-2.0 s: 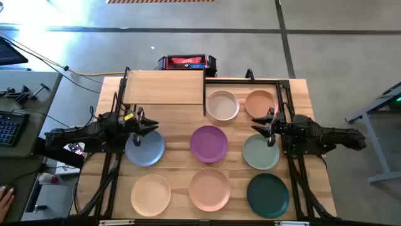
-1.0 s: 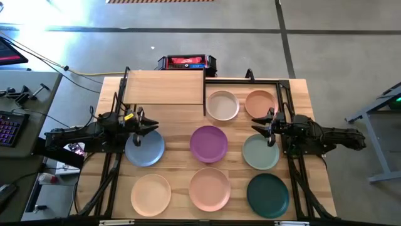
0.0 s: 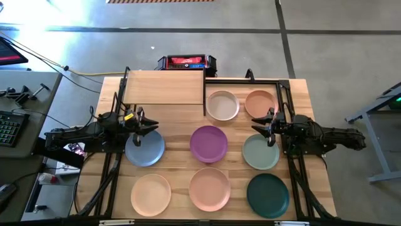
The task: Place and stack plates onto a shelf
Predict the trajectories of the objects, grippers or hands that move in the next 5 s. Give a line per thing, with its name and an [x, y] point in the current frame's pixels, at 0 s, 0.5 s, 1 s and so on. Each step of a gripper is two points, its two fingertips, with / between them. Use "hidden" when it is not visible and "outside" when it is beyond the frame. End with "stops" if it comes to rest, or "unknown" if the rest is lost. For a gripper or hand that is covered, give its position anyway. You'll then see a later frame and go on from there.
robot's left gripper: [159, 124]/[158, 127] [159, 124]/[158, 127] [156, 118]/[155, 120] [155, 115]/[155, 116] [152, 105]/[152, 106] [138, 91]/[137, 93] [145, 78]/[146, 80] [156, 85]/[158, 87] stops
robot's right gripper: [251, 126]/[252, 121] [251, 126]/[252, 121] [251, 126]/[252, 121] [251, 126]/[252, 121] [252, 124]/[252, 119] [268, 105]/[269, 100] [267, 93]/[271, 89] [257, 111]/[262, 107] [253, 116]/[257, 111] [250, 118]/[253, 114] [250, 120]/[253, 115]

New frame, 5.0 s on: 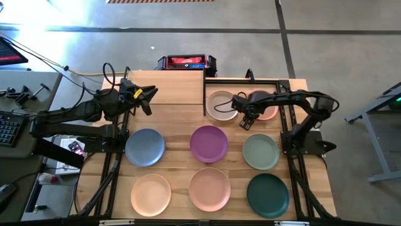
terracotta plate: [263, 105] [263, 105] [263, 105] [264, 104] [253, 89] [235, 64] [217, 39] [186, 60] [180, 75] [181, 84] [183, 85]
robot's right gripper: [250, 120]/[253, 115] [249, 118]/[252, 114] [251, 117]/[251, 116] [256, 117]/[256, 117] [254, 106]/[254, 106] [244, 75]/[244, 75] [215, 63]/[215, 63] [190, 80]/[190, 80] [189, 92]/[189, 92] [194, 95]/[194, 95] [196, 97]/[196, 97]

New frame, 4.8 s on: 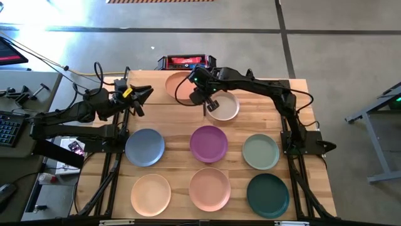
robot's left gripper: [152, 87]/[153, 89] [152, 86]/[153, 89] [152, 86]/[153, 89] [152, 86]/[153, 89] [153, 90]/[155, 93] [159, 123]/[158, 125] [153, 149]/[152, 152] [151, 163]/[150, 167] [153, 172]/[152, 175] [156, 174]/[155, 177] [156, 173]/[156, 176]
robot's right gripper: [196, 97]/[196, 97] [197, 97]/[197, 97] [197, 97]/[197, 97] [198, 98]/[196, 96] [195, 93]/[194, 90] [204, 104]/[203, 100] [203, 124]/[203, 121] [203, 135]/[203, 131] [203, 138]/[203, 134] stops

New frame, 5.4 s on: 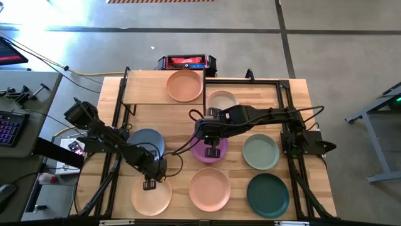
light peach plate: [152, 195] [158, 189] [171, 159] [180, 120] [178, 90] [180, 70] [182, 68] [184, 76] [182, 80] [182, 82] [184, 85]
robot's left gripper: [155, 175]/[155, 176] [158, 172]/[158, 172] [167, 141]/[167, 141] [169, 103]/[169, 103] [163, 77]/[163, 77] [164, 62]/[164, 62] [164, 61]/[164, 61] [167, 70]/[167, 70] [167, 74]/[167, 74] stops
robot's right gripper: [204, 138]/[204, 134] [204, 138]/[204, 134] [203, 122]/[204, 118] [205, 103]/[207, 100] [210, 85]/[213, 82] [216, 75]/[218, 72] stops

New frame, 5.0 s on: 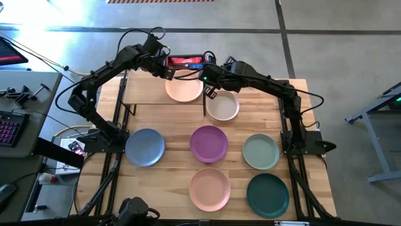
off-white plate: [222, 105] [222, 105] [222, 105] [222, 105] [222, 105] [222, 105] [223, 105] [225, 101] [229, 87] [223, 59] [209, 54]
robot's left gripper: [167, 75]/[169, 76] [173, 81]/[174, 82] [169, 80]/[170, 81] [165, 79]/[166, 80] [164, 78]/[166, 80] [164, 78]/[166, 79] [164, 78]/[166, 79] [164, 78]/[166, 79] [164, 78]/[166, 79] [163, 77]/[164, 78] [160, 69]/[162, 70]
robot's right gripper: [216, 77]/[218, 75] [218, 86]/[220, 83] [227, 111]/[227, 108] [227, 116]/[227, 114] [230, 121]/[230, 119] [229, 122]/[229, 120] [229, 121]/[229, 119] [230, 117]/[230, 117] [234, 103]/[234, 103] [226, 74]/[226, 74] [213, 59]/[213, 59]

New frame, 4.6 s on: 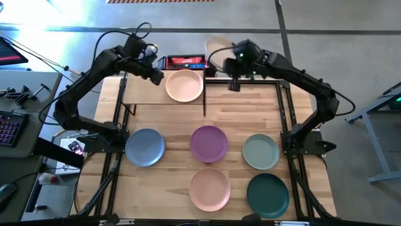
off-white plate: [221, 53] [206, 54] [192, 54] [185, 67] [182, 80] stops
robot's left gripper: [161, 76]/[163, 77] [160, 67]/[162, 68] [159, 60]/[161, 62] [159, 60]/[161, 62] [159, 61]/[161, 62] [159, 61]/[161, 62] [159, 61]/[161, 62] [159, 61]/[161, 62] [159, 61]/[161, 63] [158, 67]/[159, 68] [158, 67]/[159, 68]
robot's right gripper: [224, 70]/[224, 70] [210, 58]/[210, 58] [196, 71]/[196, 71] [189, 87]/[189, 87] [190, 96]/[190, 96] [194, 96]/[194, 96] [195, 96]/[194, 94] [193, 92]/[193, 89] [196, 93]/[195, 90] [196, 95]/[195, 92] [195, 96]/[194, 94]

